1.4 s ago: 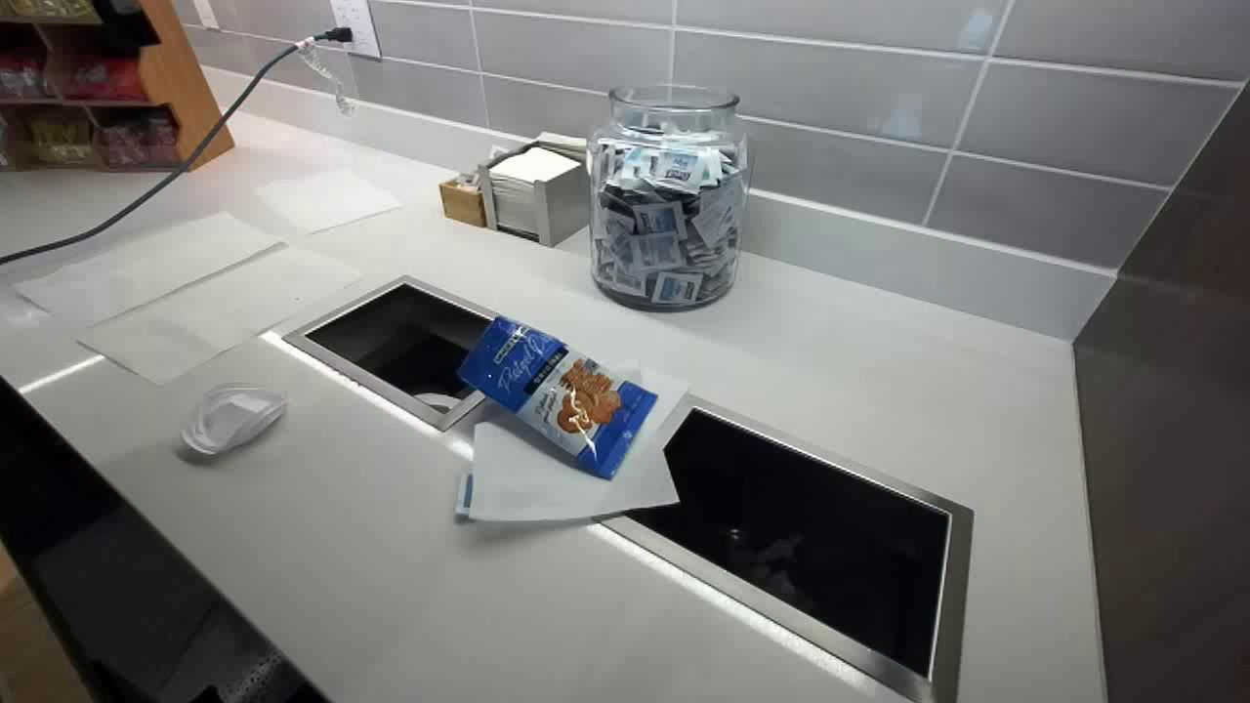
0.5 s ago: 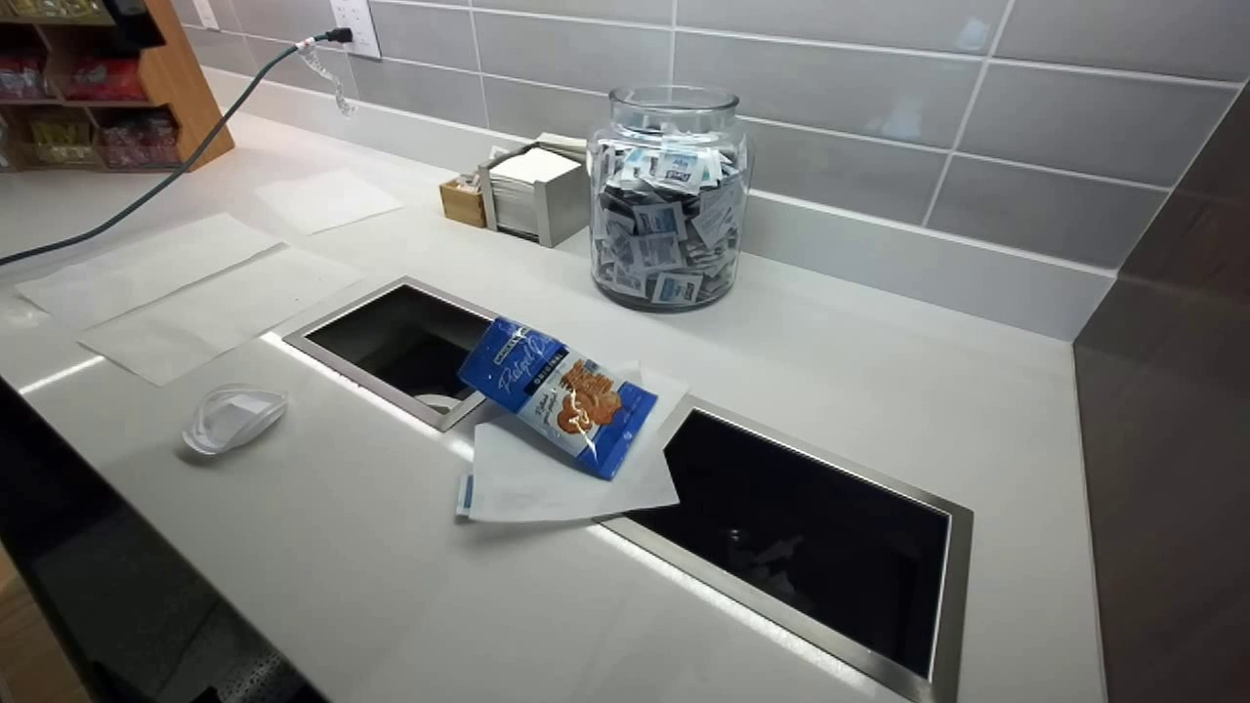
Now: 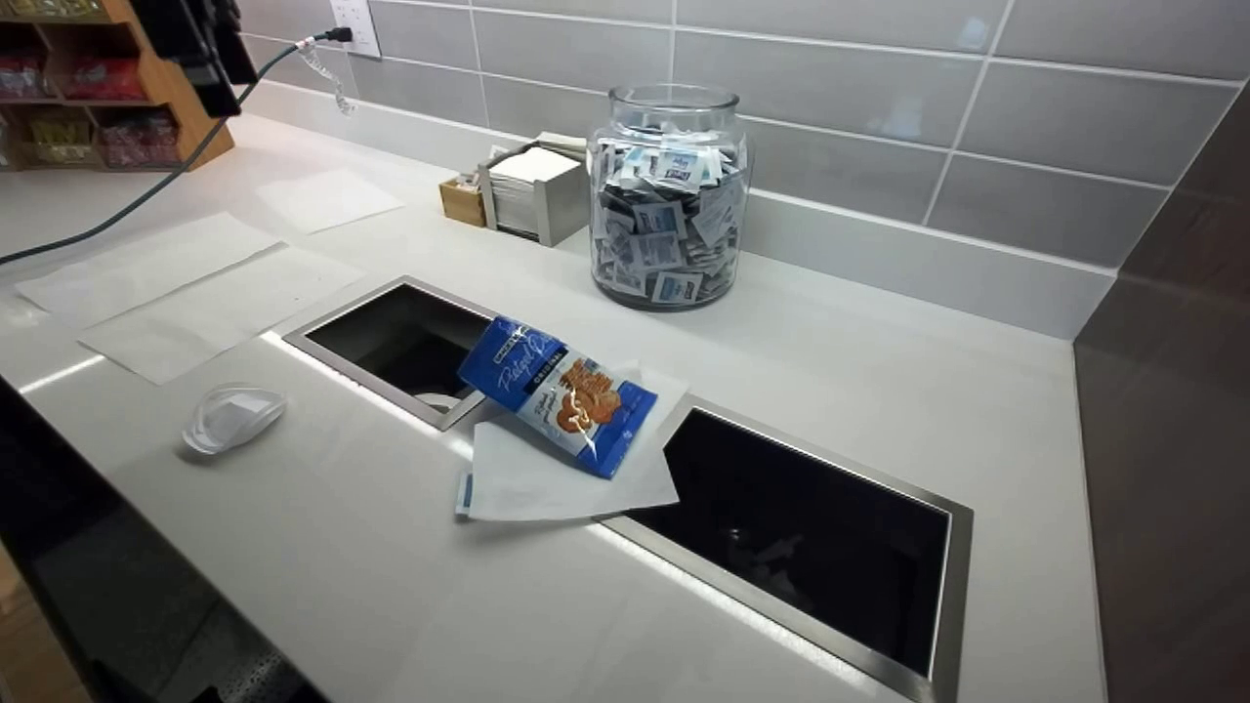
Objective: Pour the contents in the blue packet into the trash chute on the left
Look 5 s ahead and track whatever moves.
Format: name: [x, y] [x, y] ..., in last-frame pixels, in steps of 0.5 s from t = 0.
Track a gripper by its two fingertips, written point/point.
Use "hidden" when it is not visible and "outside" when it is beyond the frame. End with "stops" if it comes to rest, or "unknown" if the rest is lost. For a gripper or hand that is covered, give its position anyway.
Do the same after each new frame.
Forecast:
gripper: [231, 117]/[248, 88] [240, 145]/[266, 109] [312, 231]/[371, 179] [427, 294]/[483, 243] [482, 301]/[530, 254] [542, 357]/[589, 307] [559, 383]/[599, 334] [539, 392]/[580, 347] [543, 407]/[581, 361] [551, 417]/[579, 381] [570, 402]/[578, 392]

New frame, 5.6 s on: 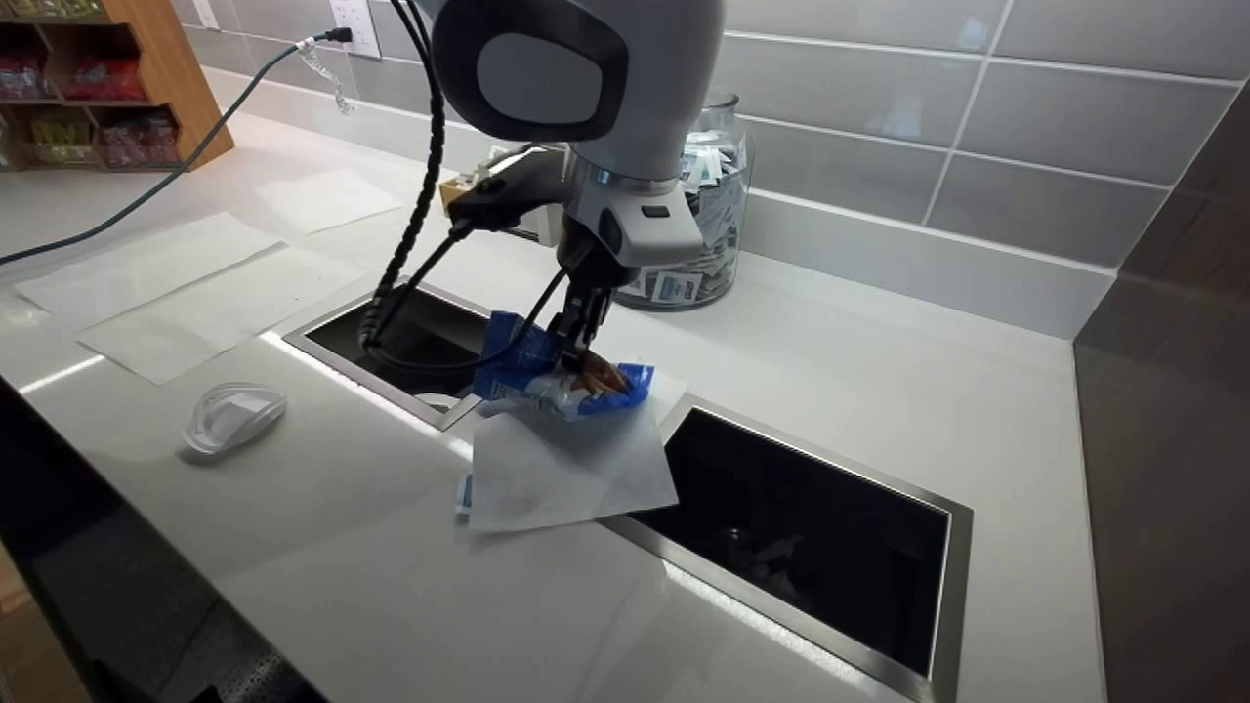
blue snack packet: [557, 371] [516, 327] [506, 318] [477, 286] [459, 292] [456, 296] [437, 283] [430, 268] [441, 252] [450, 241] [461, 230]
gripper: [571, 372]/[572, 371] [531, 320]/[531, 319] [523, 317]/[523, 316] [489, 276]/[489, 276] [470, 288]/[470, 288] [467, 286]/[467, 286] [444, 271]/[445, 270] [439, 259]/[440, 259] [452, 243]/[453, 243] [460, 231]/[461, 231] [472, 219]/[473, 218]

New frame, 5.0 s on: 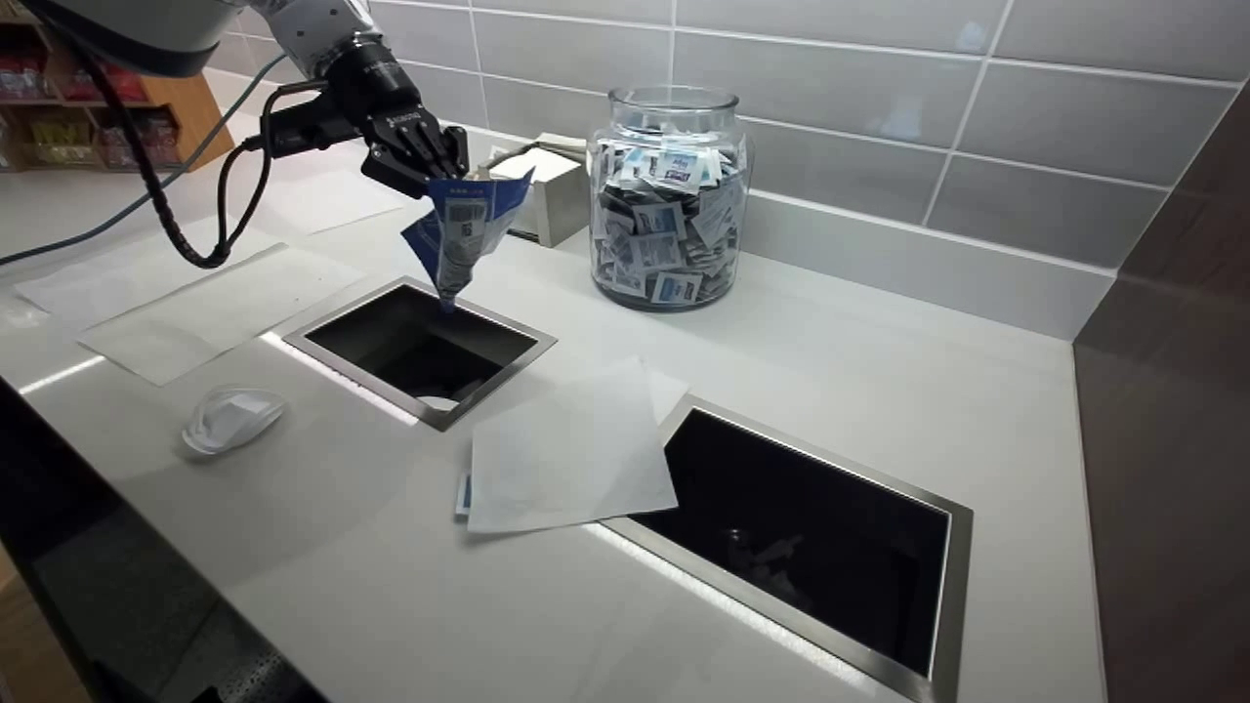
blue snack packet: [461, 230] [448, 240] [440, 231] [433, 221] [427, 195] [443, 196] [452, 217] [443, 232] [448, 216] [448, 199] [441, 210]
gripper: [472, 219]/[473, 218] [460, 228]/[460, 228] [446, 239]/[447, 239] [444, 216]/[444, 216] [437, 188]/[438, 188] [455, 185]/[455, 184] [463, 206]/[463, 206] [449, 229]/[449, 229] [460, 201]/[461, 201] stops

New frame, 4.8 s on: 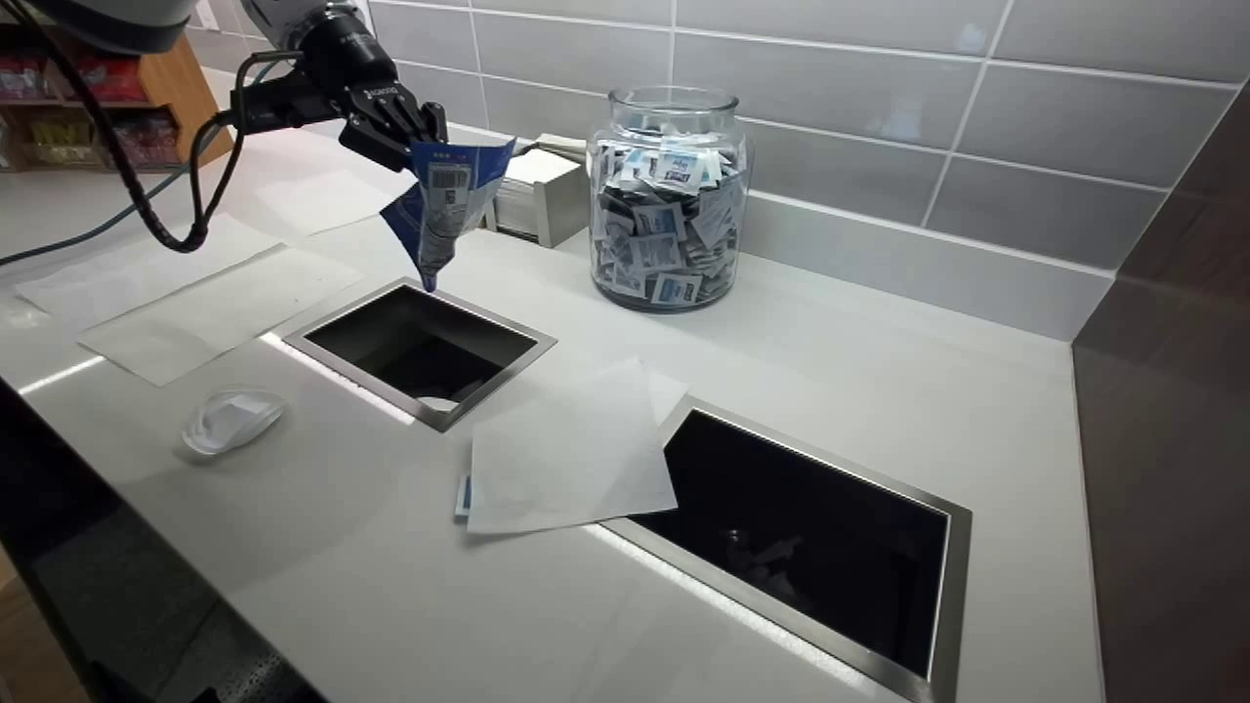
blue snack packet: [443, 205] [438, 218] [433, 222] [428, 226] [438, 221] [449, 214] [462, 212] [484, 235] [485, 247] [488, 269] [488, 269]
gripper: [454, 191]/[455, 190] [454, 204]/[454, 204] [451, 218]/[452, 217] [445, 216]/[446, 216] [461, 196]/[461, 195] [454, 198]/[455, 197] [474, 209]/[474, 208] [498, 231]/[498, 231] [496, 245]/[496, 244] [491, 256]/[501, 244] [481, 258]/[506, 228]

